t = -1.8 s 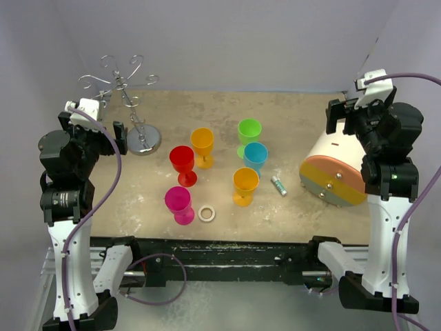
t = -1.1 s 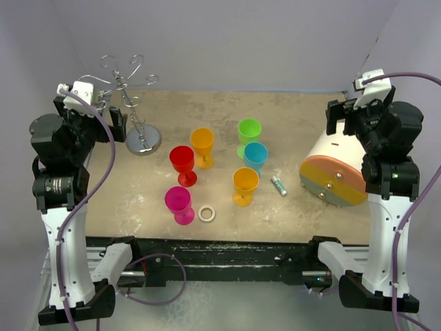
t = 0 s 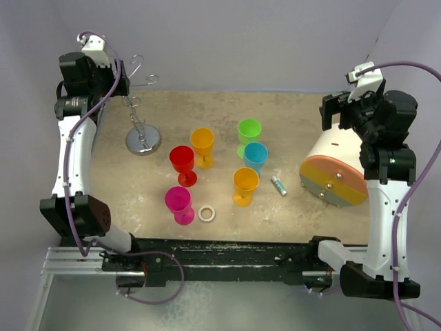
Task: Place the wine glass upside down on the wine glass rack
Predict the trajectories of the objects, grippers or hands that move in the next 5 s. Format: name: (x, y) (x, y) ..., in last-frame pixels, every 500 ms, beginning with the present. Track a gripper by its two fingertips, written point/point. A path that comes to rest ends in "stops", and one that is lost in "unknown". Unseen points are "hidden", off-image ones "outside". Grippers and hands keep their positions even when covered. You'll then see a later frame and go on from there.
chrome wire wine glass rack: (131, 110) (131, 111) (131, 112) (132, 112) (131, 112) (131, 113) (132, 112) (140, 112) (152, 115) (156, 116) (156, 117)
robot's left gripper: (106, 80)/(129, 81) (112, 73)/(124, 74) (115, 74)/(123, 74) (118, 76)/(124, 76) (113, 70)/(122, 71) (116, 74)/(121, 74) (124, 74)/(124, 74) (138, 74)/(138, 74) (149, 76)/(149, 76) (153, 77)/(153, 77) (150, 78)/(157, 79)
robot's right gripper: (321, 107)/(354, 96) (319, 107)/(351, 96) (317, 113)/(348, 101) (316, 115)/(347, 103) (315, 116)/(346, 104) (315, 118)/(346, 106) (316, 118)/(347, 106) (317, 118)/(348, 106) (317, 118)/(348, 107) (316, 118)/(347, 106) (305, 119)/(332, 104)

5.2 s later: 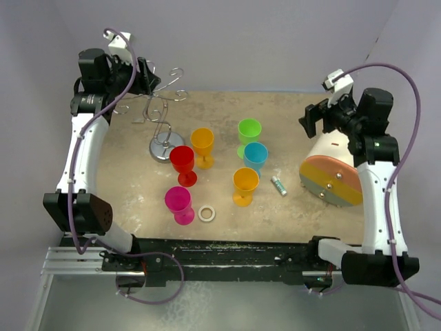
green wine glass: (249, 137) (249, 137) (249, 137) (250, 138) (269, 90) (233, 71) (205, 77) (204, 77) (204, 77) (200, 79) (164, 79)
robot's left gripper: (146, 76)/(160, 79) (120, 68)/(148, 81) (114, 80)/(143, 95) (111, 85)/(140, 100) (112, 94)/(141, 105) (135, 84)/(157, 94) (160, 83)/(174, 87) (167, 85)/(172, 86) (172, 87)/(174, 87) (170, 86)/(170, 86) (135, 78)/(135, 78)
robot's right gripper: (300, 119)/(324, 104) (264, 115)/(281, 102) (254, 125)/(261, 120) (257, 127)/(258, 126) (280, 80)/(280, 80) (256, 58)/(256, 58) (225, 62)/(226, 62) (224, 63)/(224, 63) (223, 63)/(224, 63) (222, 68)/(225, 64) (227, 80)/(243, 57)

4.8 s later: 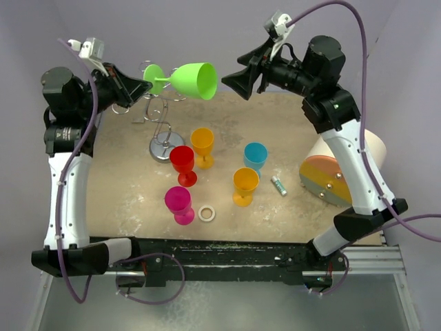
green wine glass: (184, 81) (118, 75) (61, 73) (85, 96) (110, 109) (127, 106) (132, 99) (129, 95) (127, 98) (127, 101) (130, 104)
robot's left gripper: (151, 83)/(151, 83) (68, 71)/(68, 71) (17, 78)/(17, 78) (48, 87)/(48, 87) (92, 90)/(92, 90) (117, 87)/(117, 87) (122, 77)/(122, 77) (114, 75)/(114, 75) (114, 79)/(114, 79) (114, 82)/(114, 82) (117, 86)/(117, 86)
robot's right gripper: (222, 78)/(236, 60) (232, 82)/(250, 56) (231, 88)/(249, 63) (231, 89)/(249, 64) (231, 91)/(248, 66) (231, 92)/(248, 67) (230, 94)/(247, 69) (229, 94)/(246, 70) (229, 96)/(246, 71) (231, 96)/(248, 71) (232, 97)/(249, 71)

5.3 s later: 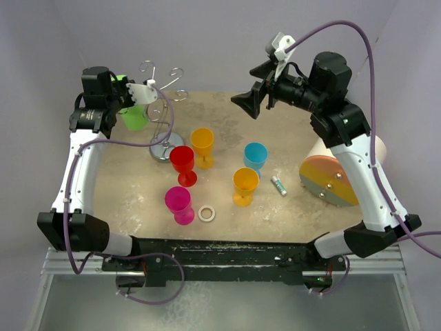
blue wine glass: (254, 160) (254, 160) (254, 160) (254, 160) (254, 160) (254, 160) (253, 162) (257, 145) (256, 106) (232, 94) (201, 103)
robot's left gripper: (117, 87)/(118, 87) (118, 89)/(119, 92) (115, 86)/(118, 93) (110, 82)/(115, 95) (98, 78)/(108, 96) (89, 72)/(113, 96) (87, 75)/(114, 99) (87, 77)/(116, 99) (94, 87)/(127, 101) (131, 92)/(155, 103) (148, 102)/(164, 108)
robot's right gripper: (232, 97)/(249, 72) (232, 100)/(250, 74) (240, 113)/(258, 87) (249, 144)/(262, 119) (254, 145)/(270, 123) (256, 150)/(267, 138) (258, 152)/(261, 148) (264, 142)/(264, 142) (269, 95)/(269, 95) (247, 78)/(247, 78) (216, 87)/(217, 87)

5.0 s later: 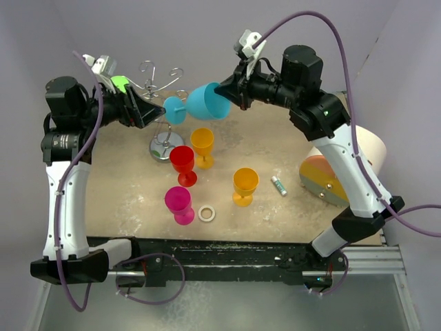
blue wine glass: (200, 103) (196, 104) (195, 106) (194, 107) (187, 109) (162, 107) (128, 119) (116, 141) (122, 137) (136, 127) (138, 118)
robot's left gripper: (149, 103)/(164, 108) (160, 116)/(166, 116) (164, 117)/(167, 118) (165, 117)/(166, 117) (162, 116)/(162, 116) (125, 105)/(125, 105) (84, 107)/(84, 107) (88, 124)/(88, 124) (107, 114)/(107, 114) (122, 102)/(122, 102) (122, 96)/(122, 96)
robot's right gripper: (216, 87)/(216, 87) (212, 88)/(212, 88) (210, 90)/(210, 90) (209, 92)/(209, 91) (206, 100)/(212, 87) (218, 106)/(233, 77) (227, 108)/(242, 79) (229, 110)/(244, 81) (231, 109)/(246, 81) stops

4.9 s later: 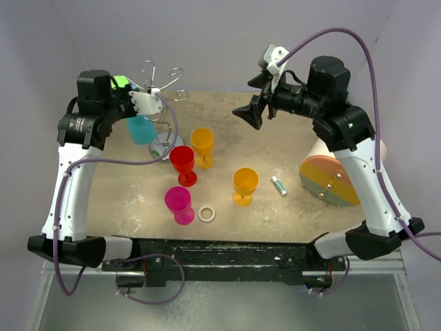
blue wine glass: (139, 118) (134, 118) (129, 123) (132, 127) (135, 126) stops
robot's left gripper: (123, 96)/(123, 96) (117, 96)/(117, 96) (114, 103)/(114, 103) (117, 107)/(117, 107) (121, 107)/(121, 107) (123, 109)/(124, 111) (125, 112)/(127, 120) (121, 110)/(129, 128) (119, 113)/(135, 141) (120, 106)/(144, 130) (117, 103)/(143, 125)
robot's right gripper: (233, 110)/(248, 83) (235, 109)/(249, 82) (237, 110)/(251, 83) (240, 111)/(256, 84) (245, 108)/(262, 82) (244, 110)/(260, 85) (246, 111)/(262, 86) (253, 111)/(271, 85) (260, 143)/(270, 117) (255, 160)/(264, 137) (248, 171)/(254, 157)

